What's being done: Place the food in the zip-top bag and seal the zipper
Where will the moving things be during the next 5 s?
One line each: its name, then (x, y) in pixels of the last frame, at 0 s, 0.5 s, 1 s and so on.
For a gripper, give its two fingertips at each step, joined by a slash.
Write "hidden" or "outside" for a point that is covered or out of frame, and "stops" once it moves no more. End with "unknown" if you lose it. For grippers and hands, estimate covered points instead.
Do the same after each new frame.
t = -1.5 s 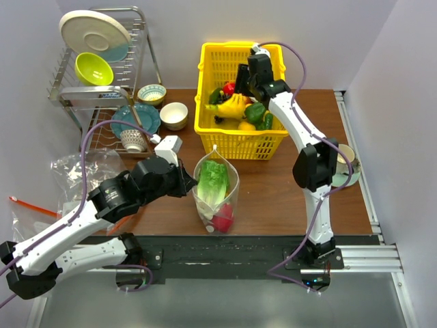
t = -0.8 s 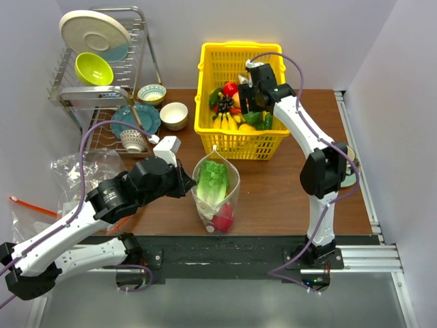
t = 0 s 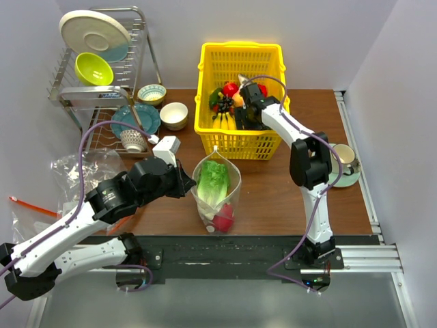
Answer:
yellow lemon-like fruit: hidden hidden (253, 111) (237, 121) (233, 143) (229, 165) (226, 178) (224, 184) (224, 189) (226, 192) (226, 194)
robot's right gripper: (242, 133)/(259, 129) (244, 136)/(259, 133) (248, 110)/(264, 107) (237, 124)/(252, 117) (223, 168)/(235, 158) (225, 173)/(237, 162) (226, 181)/(238, 168) (219, 189)/(231, 175) (221, 187)/(236, 171) (227, 182)/(242, 168) (238, 178)/(240, 177)

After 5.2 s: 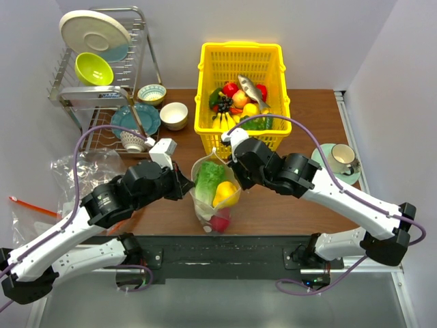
yellow lemon-like fruit: (226, 194) (225, 194) (228, 194) (231, 194) (235, 195) (235, 196) (232, 195) (229, 195) stops
robot's right gripper: (237, 175)/(237, 175) (231, 183)/(241, 176) (220, 170)/(220, 170) (230, 196)/(230, 196) (224, 179)/(224, 179) (227, 184)/(228, 183) (236, 124)/(238, 123) (243, 111)/(254, 107) (239, 115)/(259, 109) (238, 123)/(257, 117) (245, 124)/(257, 120)

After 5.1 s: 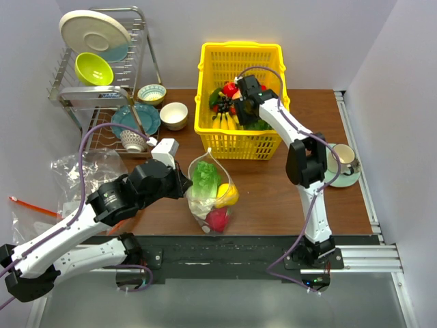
green bell pepper: (253, 123) (251, 97) (230, 131) (219, 183) (223, 186) (226, 184) (227, 183) (224, 184) (218, 189) (215, 193) (216, 193)
robot's left gripper: (191, 182)/(191, 182) (192, 181)/(192, 181) (193, 181)/(193, 181) (192, 181)/(192, 181) (194, 181)/(194, 181) (193, 181)/(193, 181) (193, 181)/(193, 181) (193, 182)/(193, 182) (207, 184)/(207, 184) (213, 185)/(213, 185) (213, 185)/(213, 185)
robot's right gripper: (245, 122)/(257, 118) (244, 90)/(258, 86) (223, 133)/(232, 127) (214, 180)/(221, 172) (215, 185)/(231, 174) (229, 178)/(245, 168) (238, 176)/(244, 172) (236, 173)/(236, 173) (218, 183)/(219, 183) stops

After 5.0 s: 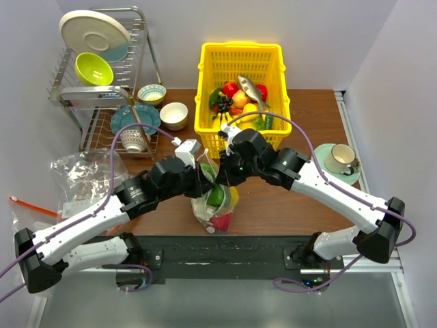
green bell pepper: (216, 193) (218, 189) (218, 194) (221, 193) (222, 193) (222, 193) (222, 193) (220, 187) (222, 155) (251, 107) (250, 124)
robot's left gripper: (213, 185)/(213, 185) (204, 184)/(204, 184) (199, 187)/(199, 187) (197, 188)/(197, 188) (196, 188)/(196, 188) (195, 188)/(195, 188) (195, 188)/(195, 188) stops
robot's right gripper: (217, 181)/(217, 180) (223, 178)/(224, 178) (223, 181)/(224, 180) (216, 176)/(229, 171) (205, 191)/(225, 180) (208, 194)/(232, 182) (213, 199)/(235, 188) (210, 194)/(229, 184) (205, 160)/(226, 153) (238, 104)/(258, 105) (244, 115)/(269, 113)

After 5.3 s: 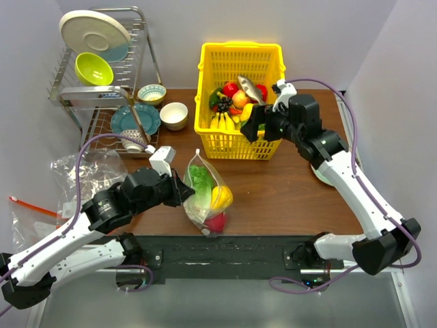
clear zip-top bag: (208, 194) (207, 195) (207, 195) (223, 195) (227, 199) (221, 203) (218, 203) (219, 203) (226, 200) stops
yellow lemon-like fruit: (221, 197) (221, 198) (221, 199) (237, 201) (239, 206) (232, 207) (227, 207) (225, 210) (229, 211) stops
green lettuce: (200, 188) (200, 188) (200, 188) (216, 186) (218, 189) (212, 194) (208, 195) (208, 194) (221, 188) (226, 186) (225, 187)
round red fruit: (214, 221) (214, 221) (214, 221) (235, 222) (240, 226) (232, 230) (230, 229) (227, 230) (221, 227) stops
robot's left gripper: (193, 191)/(193, 191) (194, 191)/(194, 191) (194, 191)/(194, 191) (204, 190)/(204, 190) (214, 197)/(214, 197) (206, 201)/(206, 201) (199, 203)/(199, 203) (199, 193)/(199, 193) (214, 180)/(214, 180) stops
robot's right gripper: (241, 130)/(264, 126) (213, 172)/(224, 165) (215, 186)/(216, 185) (231, 186)/(231, 186) (224, 192)/(227, 191) (209, 187)/(225, 180) (228, 189)/(246, 180) (219, 196)/(234, 187) (226, 187)/(243, 177) (251, 181)/(267, 171) (241, 184)/(252, 172)

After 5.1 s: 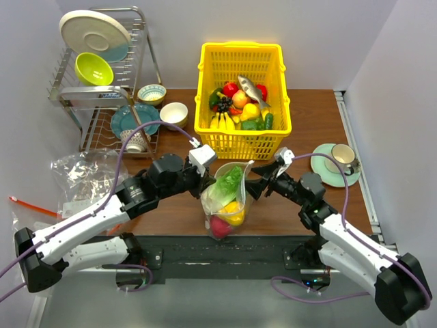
clear zip-top bag: (227, 199) (226, 198) (235, 198) (245, 195) (251, 199) (251, 201) (252, 201) (252, 201) (245, 204) (245, 208) (249, 210)
yellow lemon-like fruit: (232, 213) (233, 214) (230, 213) (235, 208) (240, 211) (242, 213) (243, 214) (244, 214) (246, 218) (241, 224) (241, 224)
green lettuce: (225, 187) (225, 189) (235, 189) (245, 189) (253, 194) (254, 196) (254, 195) (252, 195) (245, 195) (246, 200) (250, 203)
round red fruit: (221, 226) (221, 226) (225, 222) (241, 214) (251, 215) (253, 216) (254, 216) (255, 217) hidden (251, 224) (254, 225)
yellow-orange mango: (243, 205) (242, 205) (254, 207) (267, 209) (275, 210) (277, 210) (278, 211) (277, 211) (269, 204) (273, 213) (279, 216)
robot's left gripper: (215, 179)/(215, 179) (216, 180)/(216, 180) (217, 182)/(219, 184) (222, 153)/(232, 176) (256, 161)/(257, 184) (267, 173)/(266, 185) (270, 175)/(270, 176) (270, 174)/(270, 174) (265, 177)/(265, 177) (262, 180)/(262, 181) (262, 185)/(262, 186)
robot's right gripper: (239, 182)/(250, 169) (242, 171)/(242, 170) (253, 167)/(253, 167) (262, 175)/(262, 175) (265, 179)/(265, 179) (266, 179)/(266, 179) (266, 180)/(266, 180) (265, 184)/(271, 176) (264, 188)/(272, 174) (263, 191)/(269, 177) (261, 192)/(263, 180)

